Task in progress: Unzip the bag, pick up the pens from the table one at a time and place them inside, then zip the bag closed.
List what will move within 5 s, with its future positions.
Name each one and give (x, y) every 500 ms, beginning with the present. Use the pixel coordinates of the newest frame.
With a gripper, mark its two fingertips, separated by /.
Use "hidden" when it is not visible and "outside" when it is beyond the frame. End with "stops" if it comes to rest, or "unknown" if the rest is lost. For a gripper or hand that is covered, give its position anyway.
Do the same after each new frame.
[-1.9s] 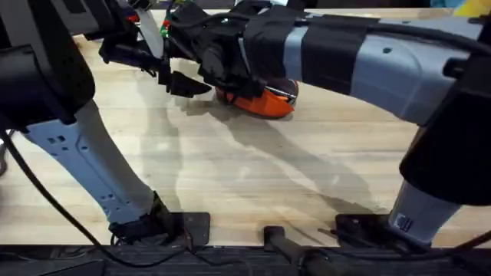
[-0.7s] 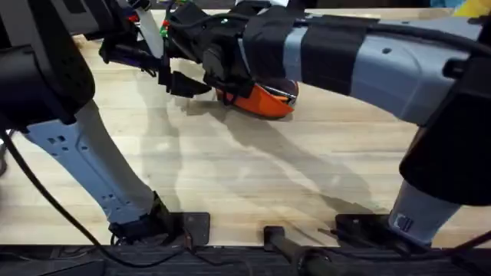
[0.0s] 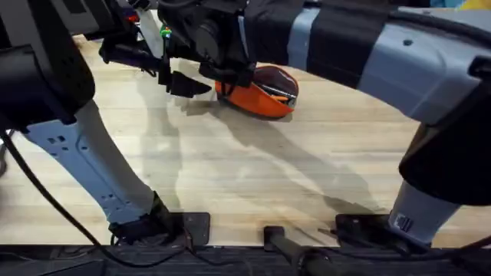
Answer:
robot's left gripper: (208, 62)/(211, 84) (210, 61)/(213, 84) (220, 63)/(221, 86) (225, 65)/(226, 87) (226, 75)/(226, 76) stops
robot's right gripper: (233, 74)/(233, 75) (234, 75)/(234, 75) (234, 75)/(234, 75) (234, 75)/(234, 75) (234, 75)/(234, 75) (240, 81)/(240, 81) (250, 82)/(250, 82) (264, 83)/(264, 83) (275, 86)/(275, 86) (289, 88)/(289, 88) (297, 87)/(297, 87)

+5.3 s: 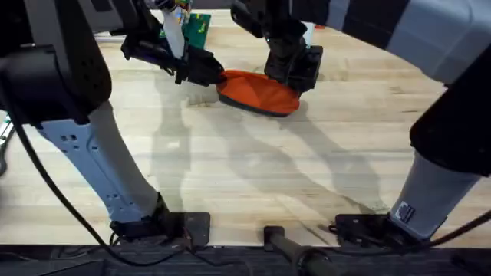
robot's right gripper: (302, 87)/(302, 87) (313, 88)/(313, 88) (314, 89)/(314, 89) (315, 91)/(315, 91) (322, 103)/(322, 103) (329, 104)/(329, 104) (340, 89)/(354, 87) (333, 92)/(383, 84) (351, 51)/(413, 53) (356, 79)/(413, 85) (340, 111)/(388, 114)

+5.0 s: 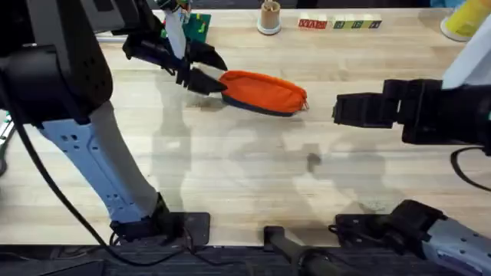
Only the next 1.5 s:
robot's left gripper: (227, 69)/(227, 84) (225, 66)/(225, 89) (208, 60)/(210, 83) (187, 59)/(192, 86)

